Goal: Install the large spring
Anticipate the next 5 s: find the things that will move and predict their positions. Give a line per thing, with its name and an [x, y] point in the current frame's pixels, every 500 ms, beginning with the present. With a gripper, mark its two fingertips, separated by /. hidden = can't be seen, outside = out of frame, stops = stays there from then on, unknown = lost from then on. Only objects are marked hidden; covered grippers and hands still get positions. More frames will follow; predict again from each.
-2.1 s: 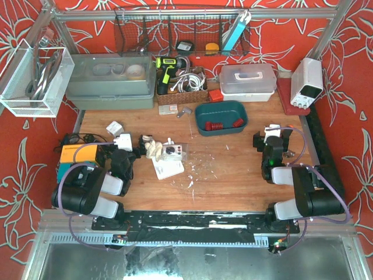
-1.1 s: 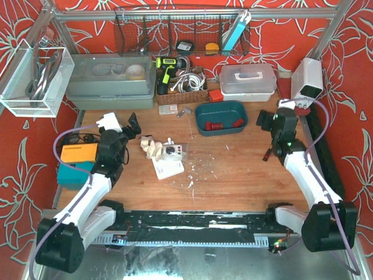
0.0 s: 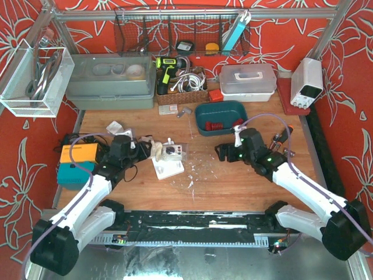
cream work glove: [152, 147] [152, 147] [152, 147] [155, 136] [147, 111] [149, 127] stops
robot's left gripper: [143, 147]/[151, 144] [142, 148]/[154, 144] [145, 149]/[154, 147] [146, 131]/[147, 130] [138, 106]/[139, 106] [131, 112]/[146, 105] [137, 130]/[155, 124] [133, 137]/[151, 131] [124, 141]/[142, 133] stops
robot's right gripper: [215, 148]/[235, 145] [209, 154]/[229, 147] [212, 152]/[232, 145] [214, 150]/[235, 144] [215, 150]/[236, 144] [213, 152]/[234, 146] [205, 153]/[223, 144] [181, 154]/[191, 137] [172, 157]/[177, 139] [169, 161]/[172, 143] [170, 161]/[172, 147]

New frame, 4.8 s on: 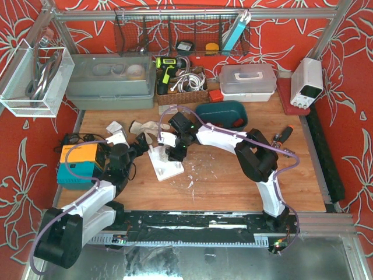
part in clear plastic bag: [172, 153] [173, 151] [196, 130] [220, 125] [243, 123] [263, 121] stops
robot's left gripper: [125, 140]/[143, 133] [125, 140]/[143, 133] [128, 139]/[146, 133] [143, 138]/[162, 137] [153, 143]/[173, 147] [150, 143]/[169, 147] stops
robot's right gripper: [169, 161]/[171, 146] [170, 160]/[172, 148] [183, 143]/[190, 132] [248, 119]/[261, 118] [262, 110]/[274, 112] [259, 116]/[273, 119] [250, 109]/[265, 110] [222, 116]/[233, 114] [206, 126]/[215, 121] [206, 128]/[215, 123] [210, 121]/[217, 117]

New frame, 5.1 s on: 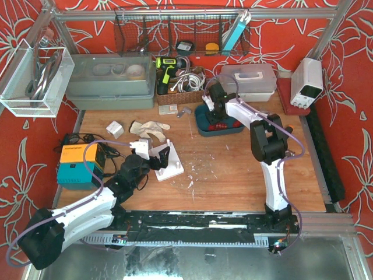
large red spring: [212, 127] [214, 126] [214, 126] [214, 126] [213, 124] [213, 122] [216, 119] hidden [193, 145] [186, 148] [184, 151]
large red spring: [221, 126] [223, 126] [224, 125] [223, 125] hidden hidden hidden hidden [228, 111] stops
robot's left gripper: [149, 144]/[169, 147] [149, 144]/[169, 147] [149, 144]/[169, 147] [149, 144]/[169, 147] [149, 144]/[169, 147] [148, 144]/[168, 146] [147, 142]/[166, 145] [156, 139]/[169, 140] [173, 139]/[181, 140] [183, 145]/[192, 148] [185, 149]/[191, 152]
robot's right gripper: [210, 121]/[217, 118] [210, 123]/[220, 120] [214, 115]/[225, 118] [211, 121]/[221, 124] [210, 125]/[217, 128] [210, 120]/[216, 121] [212, 111]/[219, 111] [200, 124]/[206, 121] [188, 148]/[192, 142] [182, 151]/[186, 144] [182, 154]/[185, 146]

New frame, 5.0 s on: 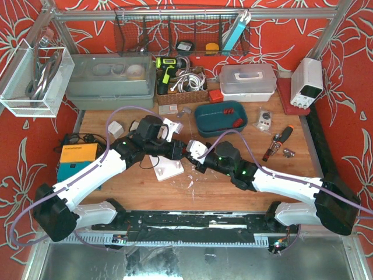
large red spring: [184, 151] [182, 152] [182, 151] hidden hidden hidden hidden [150, 150] hidden hidden [150, 150]
robot's left gripper: [185, 149]/[192, 151] [185, 151]/[190, 153] [180, 147]/[185, 149] [155, 139]/[162, 139] [145, 137]/[152, 137] [146, 139]/[153, 139] [147, 144]/[153, 144] [144, 139]/[161, 138] [157, 137]/[176, 137] [156, 141]/[173, 143] [155, 138]/[173, 140]
robot's right gripper: [182, 153]/[185, 146] [182, 155]/[185, 148] [182, 159]/[194, 138] [196, 148]/[215, 132] [199, 146]/[219, 132] [200, 146]/[220, 132] [200, 145]/[220, 132] [205, 142]/[227, 132] [222, 123]/[237, 123] [227, 109]/[236, 114] [228, 109]/[234, 115]

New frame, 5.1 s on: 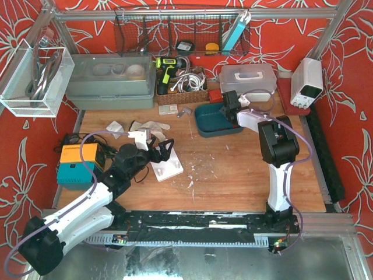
large red spring: hidden hidden hidden hidden hidden hidden hidden [213, 116] [202, 132] [196, 140] [192, 142]
robot's left gripper: [155, 138]/[173, 140] [155, 137]/[173, 140] [154, 137]/[172, 140] [154, 137]/[172, 140] [154, 137]/[172, 140] [154, 138]/[172, 141] [152, 138]/[171, 140] [155, 135]/[171, 135] [168, 129]/[181, 130] [182, 136]/[194, 138] [187, 140]/[195, 141]
robot's right gripper: [227, 108]/[234, 115] [225, 107]/[232, 114] [226, 109]/[232, 115] [226, 108]/[232, 114] [226, 109]/[231, 113] [225, 107]/[231, 110] [225, 108]/[231, 109] [206, 118]/[212, 116] [199, 138]/[204, 133] [191, 144]/[196, 138] [188, 146]/[193, 140]

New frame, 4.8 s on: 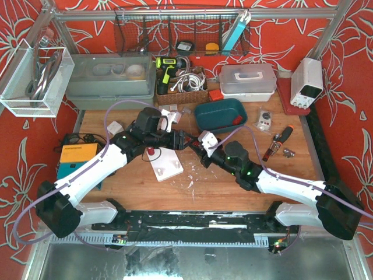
large red spring: [193, 142] [190, 143] [180, 143] hidden hidden hidden hidden hidden hidden hidden [161, 174]
robot's left gripper: [185, 138]/[195, 140] [189, 143]/[195, 144] [188, 143]/[192, 144] [164, 149]/[170, 149] [161, 165]/[168, 165] [156, 167]/[163, 167] [156, 167]/[163, 167] [157, 167]/[163, 168] [154, 168]/[167, 169] [159, 144]/[181, 147] [159, 144]/[180, 150]
robot's right gripper: [189, 145]/[194, 139] [187, 147]/[192, 140] [186, 151]/[194, 139] [202, 139]/[224, 128] [214, 137]/[236, 132] [214, 138]/[236, 133] [214, 138]/[236, 133] [214, 138]/[236, 133] [214, 139]/[236, 134] [216, 136]/[238, 134] [224, 120]/[241, 124]

